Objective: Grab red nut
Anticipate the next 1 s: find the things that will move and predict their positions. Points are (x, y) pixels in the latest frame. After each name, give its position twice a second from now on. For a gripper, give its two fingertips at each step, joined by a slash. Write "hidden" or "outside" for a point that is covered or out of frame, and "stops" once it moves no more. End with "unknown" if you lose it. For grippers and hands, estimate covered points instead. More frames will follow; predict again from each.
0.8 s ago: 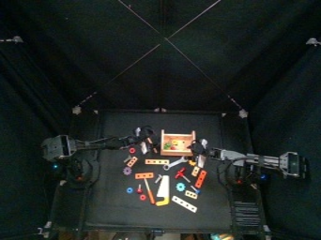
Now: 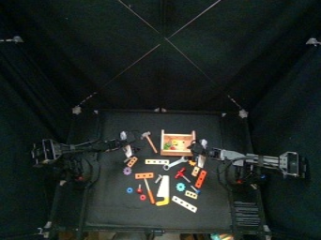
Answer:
robot's left gripper: (141, 138)/(144, 149) (132, 145)/(135, 155) (133, 147)/(135, 157)

